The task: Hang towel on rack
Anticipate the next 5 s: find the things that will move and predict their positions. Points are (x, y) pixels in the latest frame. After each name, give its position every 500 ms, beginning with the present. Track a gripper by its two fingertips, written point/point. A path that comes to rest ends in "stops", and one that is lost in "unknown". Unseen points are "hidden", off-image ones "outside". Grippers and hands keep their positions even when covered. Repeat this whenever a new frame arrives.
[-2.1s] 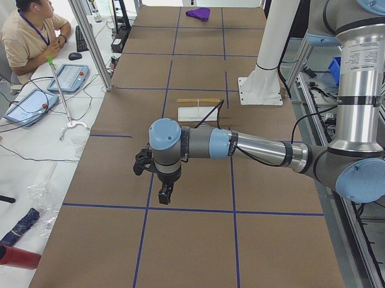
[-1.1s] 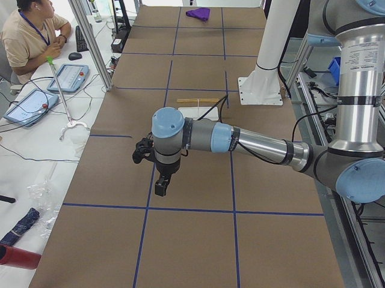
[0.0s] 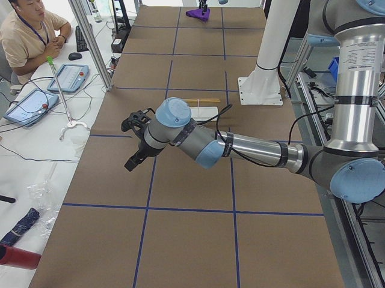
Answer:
purple towel: (199, 14) (199, 14) (199, 14) (198, 14) (189, 18) (180, 22) (172, 26) (180, 36) (187, 47) (189, 54) (190, 60)
left gripper: (128, 170)/(129, 167) (128, 169)/(129, 167) (128, 169)/(129, 166) (128, 166)/(130, 164) (129, 158)/(131, 155) (130, 149)/(132, 146) (132, 139)/(134, 137) (144, 115)/(146, 113) (155, 91)/(158, 89) (167, 78)/(170, 77) (179, 69)/(182, 68)
right gripper: (202, 14)/(205, 14) (203, 17)/(205, 16) (203, 19)/(206, 18) (204, 20)/(206, 20) outside outside outside outside (185, 28)/(186, 28) (189, 29)/(191, 29) (194, 30)/(196, 30)

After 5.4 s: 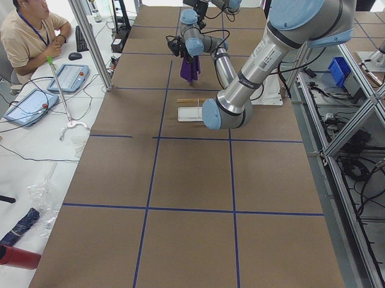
purple towel: (191, 65) (192, 65) (192, 65) (192, 65) (192, 71) (191, 80) (191, 91) (191, 101) (190, 104) stops
left gripper: (188, 62)/(191, 61) (190, 61)/(193, 60) (191, 61)/(193, 60) (191, 61)/(193, 60) (192, 63)/(194, 62) (192, 67)/(194, 66) (190, 89)/(191, 89) (185, 110)/(187, 110) (174, 118)/(176, 117) (163, 126)/(166, 124) (162, 157)/(165, 155)
right gripper: (198, 31)/(200, 31) (198, 31)/(200, 31) (198, 31)/(200, 31) (198, 31)/(200, 31) (195, 32)/(198, 32) (190, 33)/(193, 33) (188, 27)/(192, 27) (187, 22)/(190, 22) outside outside outside

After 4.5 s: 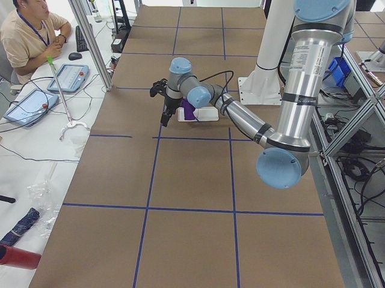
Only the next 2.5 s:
left gripper: (162, 126)/(165, 124) (162, 159)/(165, 157) (162, 191)/(165, 189) (163, 201)/(165, 198) stops

